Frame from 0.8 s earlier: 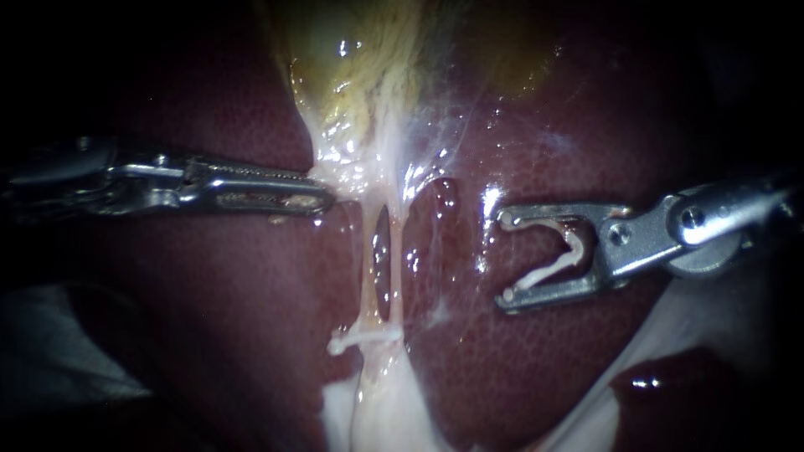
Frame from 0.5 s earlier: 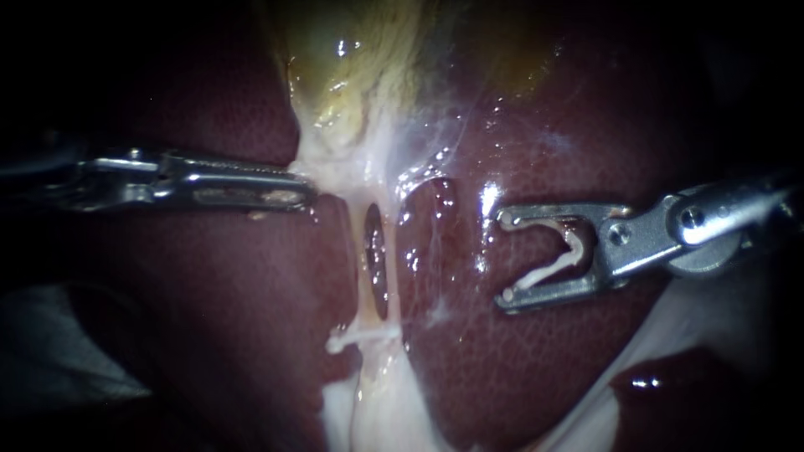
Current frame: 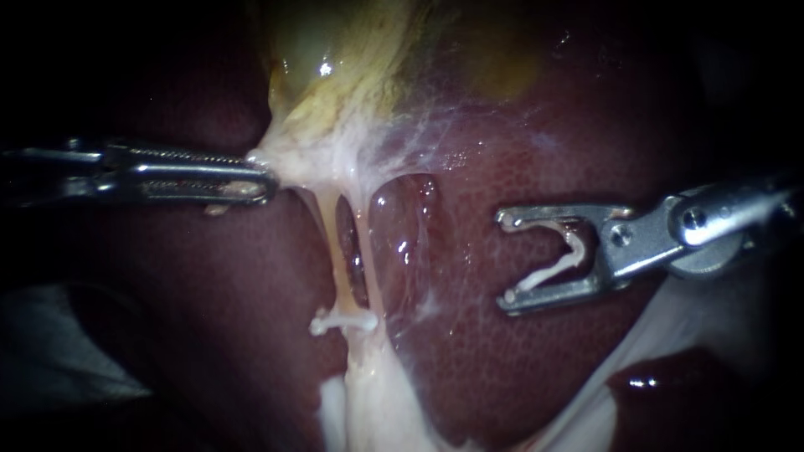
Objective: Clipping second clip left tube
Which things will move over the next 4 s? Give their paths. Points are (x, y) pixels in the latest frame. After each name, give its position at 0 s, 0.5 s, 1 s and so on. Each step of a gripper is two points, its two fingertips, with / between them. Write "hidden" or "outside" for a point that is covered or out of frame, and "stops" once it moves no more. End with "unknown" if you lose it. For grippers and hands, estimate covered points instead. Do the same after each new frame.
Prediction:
white surgical clip: (544, 257) (469, 291) (425, 298) (395, 304) (374, 312) (352, 320) (336, 324) (332, 330) (330, 331)
white surgical clip: (343, 323) (344, 321) (344, 321) (345, 321) (343, 321) (338, 325) (333, 331) (332, 345) (332, 351)
right gripper: (498, 216)/(499, 305) (428, 255)/(421, 336) (391, 265)/(378, 339) (364, 274)/(350, 340) (337, 284)/(335, 347) (309, 293)/(312, 357) (294, 297)/(289, 361) (287, 316)/(285, 352) (282, 325)/(281, 342)

